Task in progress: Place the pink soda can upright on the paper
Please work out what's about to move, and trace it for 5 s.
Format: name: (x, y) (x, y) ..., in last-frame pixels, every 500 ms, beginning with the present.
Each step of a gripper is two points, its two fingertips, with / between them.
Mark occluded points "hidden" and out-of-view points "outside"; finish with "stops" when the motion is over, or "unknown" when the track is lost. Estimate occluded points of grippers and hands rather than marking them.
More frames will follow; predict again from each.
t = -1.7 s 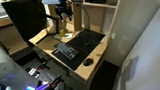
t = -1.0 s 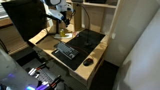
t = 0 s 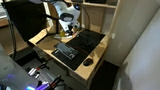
gripper: (69, 36)/(66, 30) (66, 37)/(64, 32) (68, 38)/(67, 33) (66, 38)/(67, 32) (67, 35)/(69, 31) (70, 34)/(73, 31) (72, 34)/(76, 31) (74, 34)/(79, 32) (75, 33)/(80, 31) (75, 33)/(80, 32) (75, 34)/(80, 33)

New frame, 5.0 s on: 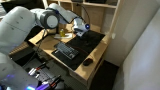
pink soda can: (76, 34) hidden hidden hidden hidden hidden (75, 34) (76, 33) (75, 32) (73, 32) (72, 31)
gripper: (75, 34)/(80, 33) (75, 36)/(80, 35) (74, 36)/(79, 34) (75, 36)/(80, 34) (76, 36)/(80, 33) (75, 36)/(79, 32) (75, 37)/(77, 34) (77, 36)/(79, 33) (76, 34)/(78, 32) (74, 34)/(77, 32) (71, 34)/(73, 33)

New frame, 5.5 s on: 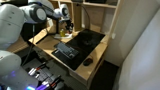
pink soda can: (70, 31) (69, 31) (69, 31) (68, 32) (68, 32) (66, 31) (66, 32) (65, 33) (65, 33) (68, 32) (67, 31)
gripper: (70, 32)/(73, 30) (68, 32)/(71, 31) (68, 32)/(71, 30) (66, 33)/(70, 32) (66, 33)/(70, 31) (64, 32)/(69, 31) (64, 32)/(68, 32) (63, 34)/(67, 34) (63, 32)/(67, 33) (66, 32)/(70, 33) (64, 32)/(68, 32)

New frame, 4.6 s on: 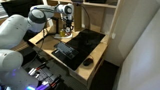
pink soda can: (68, 31) (66, 31) (68, 33) (66, 32) (66, 34) (64, 38) (62, 37) (60, 37) (56, 37) (52, 40) (51, 42)
gripper: (66, 32)/(70, 33) (64, 32)/(68, 33) (66, 33)/(70, 34) (63, 31)/(67, 33) (63, 33)/(67, 35) (61, 37)/(65, 39) (60, 37)/(64, 39) (57, 35)/(61, 37) (55, 35)/(59, 38) (48, 39)/(53, 41) (49, 42)/(54, 43)

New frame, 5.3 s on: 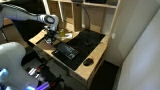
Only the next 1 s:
pink soda can: (50, 43) (50, 41) (53, 41)
gripper: (47, 43)/(52, 44) (47, 41)/(52, 42) (51, 41)/(55, 42)

